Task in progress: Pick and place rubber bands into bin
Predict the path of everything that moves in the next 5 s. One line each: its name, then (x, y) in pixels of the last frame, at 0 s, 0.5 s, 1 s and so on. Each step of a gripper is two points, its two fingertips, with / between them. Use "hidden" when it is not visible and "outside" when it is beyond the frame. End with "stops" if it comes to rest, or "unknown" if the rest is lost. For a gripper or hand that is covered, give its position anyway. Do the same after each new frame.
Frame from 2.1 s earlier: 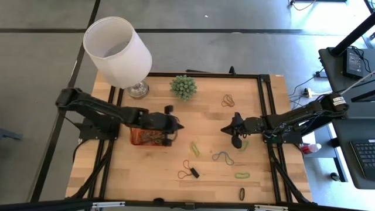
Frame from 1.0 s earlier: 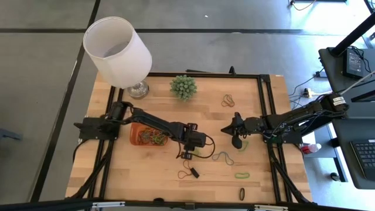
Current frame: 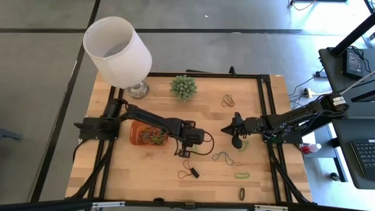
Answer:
light green rubber band: (194, 148) hidden (158, 135) (156, 135) (157, 136) (157, 136) hidden hidden hidden hidden hidden
robot's left gripper: (192, 143)/(192, 143) (177, 130)/(177, 130) (148, 127)/(148, 127) (140, 129)/(140, 130) (140, 128)/(143, 131) (165, 120)/(166, 122) (184, 133)/(184, 133) (178, 131)/(178, 131) (173, 128)/(173, 128) stops
robot's right gripper: (221, 131)/(221, 131) (222, 131)/(222, 131) (222, 131)/(222, 131) (222, 131)/(222, 130) (222, 131)/(222, 130) (222, 131)/(222, 130) (222, 131)/(222, 130) (219, 118)/(219, 117) (228, 93)/(233, 92) (228, 97)/(233, 96) (228, 96)/(231, 95)

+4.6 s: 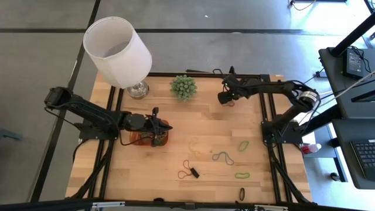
red rubber band: (228, 101) (228, 101) (227, 101) hidden hidden hidden hidden hidden hidden (193, 125) (171, 131)
robot's left gripper: (173, 128)/(173, 128) (173, 128)/(173, 129) (172, 129)/(172, 129) (172, 129)/(172, 129) (172, 129)/(172, 129) (172, 129)/(172, 129) (172, 129)/(172, 129) (172, 129)/(172, 129) (169, 125)/(169, 125) (159, 121)/(159, 121) (152, 119)/(152, 119)
robot's right gripper: (228, 97)/(232, 96) (228, 96)/(230, 95) (228, 94)/(228, 94) (225, 95)/(225, 95) (217, 113)/(217, 113) (217, 116)/(220, 113) (218, 116)/(221, 114) (219, 117)/(219, 117) (218, 113)/(218, 113) (200, 118)/(200, 118) (172, 124)/(172, 124)

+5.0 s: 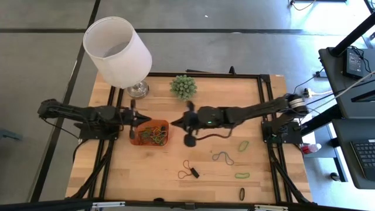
red rubber band: (171, 131) (163, 132) (156, 133) (155, 133) (155, 133) (154, 132) hidden hidden hidden hidden (154, 132)
robot's left gripper: (152, 119)/(152, 119) (149, 116)/(149, 116) (149, 116)/(149, 116) (149, 114)/(149, 114) (149, 114)/(149, 114) (152, 116)/(152, 116) (168, 119)/(168, 119) (192, 136)/(192, 137) (196, 149)/(195, 154) (194, 148)/(192, 152) (190, 151)/(190, 151)
robot's right gripper: (172, 124)/(172, 124) (155, 126)/(155, 126) (157, 130)/(157, 129) (159, 133)/(159, 126) (163, 132)/(163, 124) (188, 118)/(189, 115) (218, 124)/(218, 123) (224, 127)/(224, 127) stops

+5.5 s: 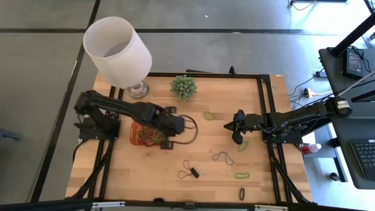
green rubber band: (243, 146) (243, 146) (243, 146) (243, 146) (243, 146) hidden hidden hidden hidden (217, 134) (185, 126)
robot's left gripper: (178, 132)/(178, 132) (150, 127)/(150, 127) (142, 132)/(142, 133) (149, 124)/(150, 129) (172, 126)/(172, 127) (166, 127)/(166, 127) (151, 120)/(151, 120) (146, 120)/(146, 120) stops
robot's right gripper: (224, 127)/(224, 127) (224, 127)/(224, 127) (224, 127)/(224, 127) (224, 127)/(224, 127) (225, 128)/(225, 127) (240, 136)/(240, 136) (247, 144)/(247, 143) (242, 147)/(242, 143) (241, 145)/(241, 145) (225, 136)/(225, 135) (189, 121)/(189, 121)

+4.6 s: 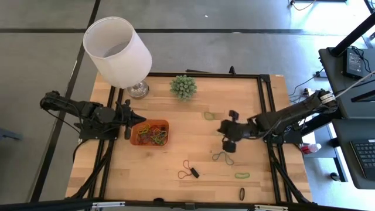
green rubber band: (217, 134) (178, 124) (153, 134) hidden hidden (156, 137) (157, 137) (158, 137) (159, 137) (159, 137) hidden
robot's left gripper: (147, 120)/(147, 120) (147, 122)/(147, 122) (147, 123)/(147, 123) (147, 123)/(147, 123) (147, 123)/(147, 123) (147, 123)/(147, 123) (147, 123)/(147, 123) (147, 123)/(147, 123) (148, 121)/(148, 121) (153, 122)/(153, 123) (181, 140)/(181, 141)
robot's right gripper: (218, 132)/(218, 132) (181, 122)/(181, 122) (154, 133)/(154, 133) (155, 134)/(155, 133) (155, 135)/(155, 130) (159, 133)/(159, 128) (170, 128)/(170, 126) (197, 134)/(197, 134) (218, 138)/(218, 138) (224, 138)/(224, 137) (224, 138)/(224, 137)

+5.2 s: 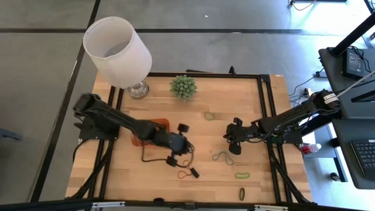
robot's left gripper: (191, 146)/(190, 149) (200, 163)/(197, 168) (198, 171)/(195, 177) (194, 175)/(193, 177) (187, 159)/(187, 159) (158, 132)/(158, 132) (146, 132)/(147, 132) (147, 135)/(147, 135) (148, 131)/(149, 135) (143, 128)/(144, 132) (154, 126)/(154, 126)

